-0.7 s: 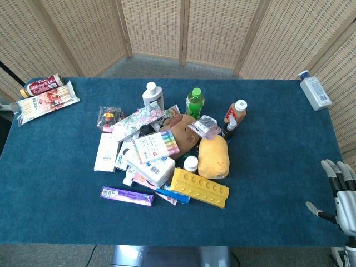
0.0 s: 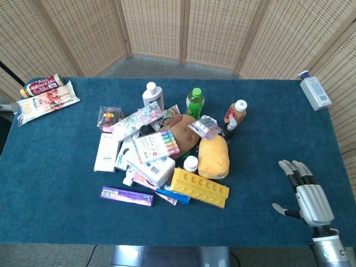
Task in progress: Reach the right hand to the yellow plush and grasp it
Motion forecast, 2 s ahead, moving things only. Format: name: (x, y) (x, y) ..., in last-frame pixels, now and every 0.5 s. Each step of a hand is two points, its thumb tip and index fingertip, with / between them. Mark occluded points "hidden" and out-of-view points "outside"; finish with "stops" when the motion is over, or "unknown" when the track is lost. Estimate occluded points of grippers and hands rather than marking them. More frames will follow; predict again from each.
yellow plush toy: (214, 157) (214, 157) (213, 158) (215, 160) (225, 160)
five-fingered robot hand: (273, 204)/(279, 162) (236, 196)/(237, 154) (207, 186)/(206, 148) (208, 177)/(210, 151) (220, 175)/(224, 156)

